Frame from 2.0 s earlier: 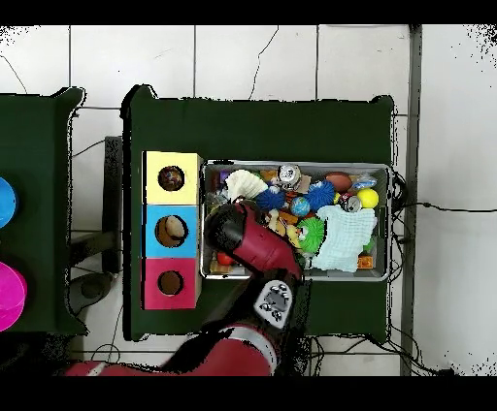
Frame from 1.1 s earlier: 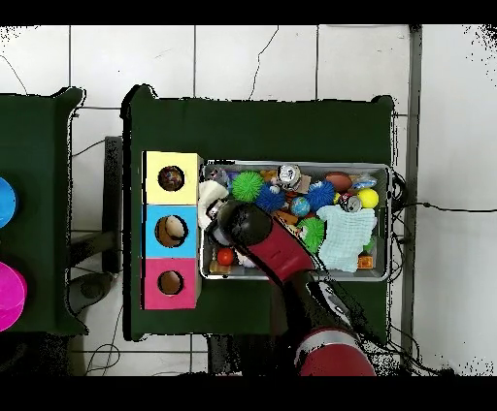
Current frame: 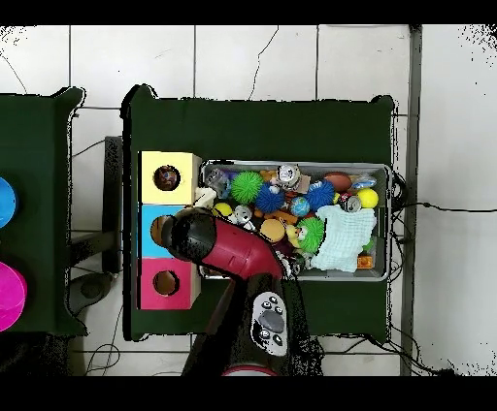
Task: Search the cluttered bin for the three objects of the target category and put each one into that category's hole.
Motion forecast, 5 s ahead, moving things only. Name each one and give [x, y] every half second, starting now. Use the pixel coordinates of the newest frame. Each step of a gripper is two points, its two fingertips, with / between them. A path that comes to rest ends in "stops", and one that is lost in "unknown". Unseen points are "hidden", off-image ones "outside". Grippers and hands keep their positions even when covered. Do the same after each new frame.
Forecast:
colourful polka-dot cloth: hidden [224, 214] [252, 205] [289, 193] [302, 192] [305, 197] [305, 201] [314, 201] stops
cream cloth: [209, 223] [219, 217] [241, 201] [264, 184] [272, 181] [273, 187] [274, 190] stops
gripper: [207, 216]/[207, 216] [214, 214]/[214, 214] [246, 193]/[246, 193] [280, 172]/[280, 172] [299, 172]/[299, 172] [297, 185]/[297, 185] [294, 191]/[294, 191] [291, 185]/[303, 199] [301, 188]/[314, 201] [311, 195]/[324, 206] [299, 189]/[311, 199]

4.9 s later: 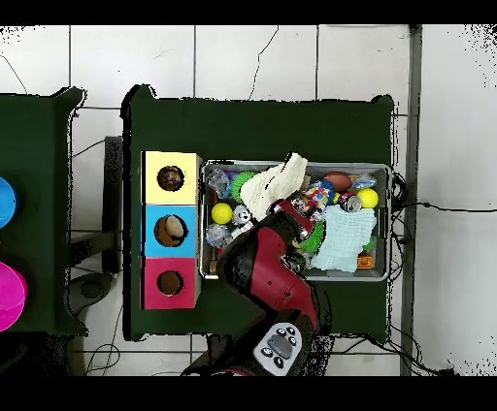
colourful polka-dot cloth: [315, 201] [313, 202] [313, 202] [313, 202] [315, 202] [316, 201] [315, 201] [304, 210] [293, 217] [292, 220] [287, 208]
gripper: [305, 192]/[317, 202] [285, 184]/[297, 194] [274, 177]/[288, 187] [282, 178]/[296, 187] [298, 188]/[311, 198] [313, 194]/[326, 204] [321, 199]/[333, 209] [307, 207]/[318, 216] [290, 212]/[301, 221] [290, 218]/[290, 218] [289, 207]/[289, 207]

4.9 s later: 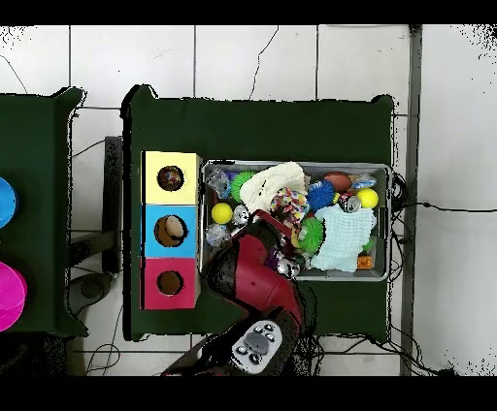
colourful polka-dot cloth: [288, 209] [278, 199] [252, 199] [229, 172] [206, 151] [181, 142] [168, 143] [166, 142] [171, 151] [169, 168] [164, 190]
gripper: [289, 207]/[289, 207] [279, 198]/[279, 198] [252, 201]/[252, 201] [231, 175]/[231, 175] [207, 151]/[207, 151] [182, 144]/[182, 144] [170, 144]/[170, 144] [169, 144]/[169, 144] [173, 153]/[173, 153] [173, 165]/[173, 165] [166, 203]/[166, 203]

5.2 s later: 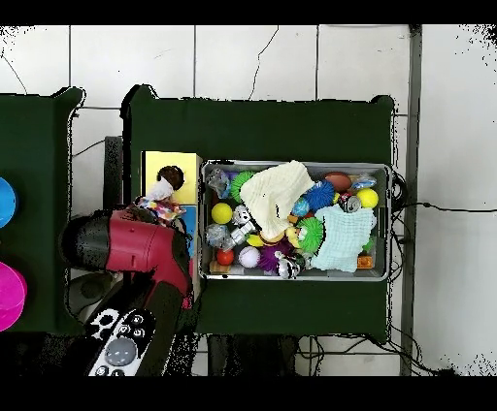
colourful polka-dot cloth: [161, 201] [163, 205] [168, 196] [169, 188] [173, 176] [171, 173] [169, 175] stops
gripper: [163, 215]/[163, 215] [164, 220]/[164, 220] [174, 204]/[174, 204] [174, 191]/[174, 191] [174, 181]/[174, 181] [174, 181]/[174, 181] [175, 176]/[175, 176] stops

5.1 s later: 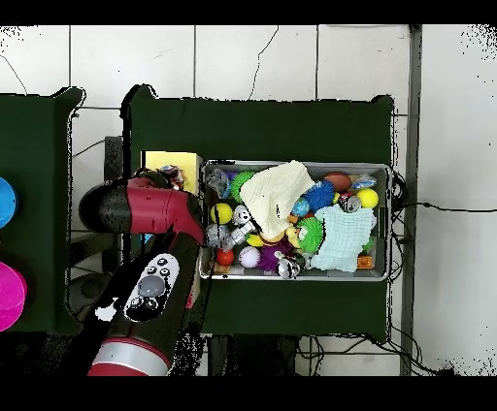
gripper: [174, 174]/[174, 174] [175, 174]/[175, 174] [176, 180]/[176, 180] [161, 179]/[175, 182] [164, 174]/[178, 179] [165, 167]/[173, 169] [173, 158]/[173, 158] [175, 148]/[175, 148] [175, 154]/[175, 154] [171, 164]/[171, 164] [160, 175]/[160, 175]

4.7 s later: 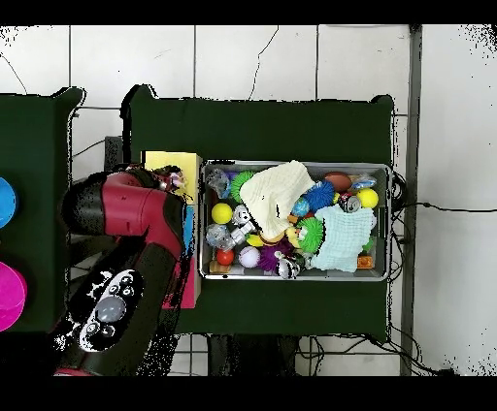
gripper: [166, 170]/[166, 170] [159, 177]/[159, 177] [166, 177]/[166, 177] [171, 177]/[171, 177] [171, 171]/[171, 171] [177, 169]/[177, 169] [173, 170]/[173, 170] [175, 174]/[175, 174] [158, 176]/[158, 176] [182, 178]/[182, 178] [230, 170]/[230, 170]

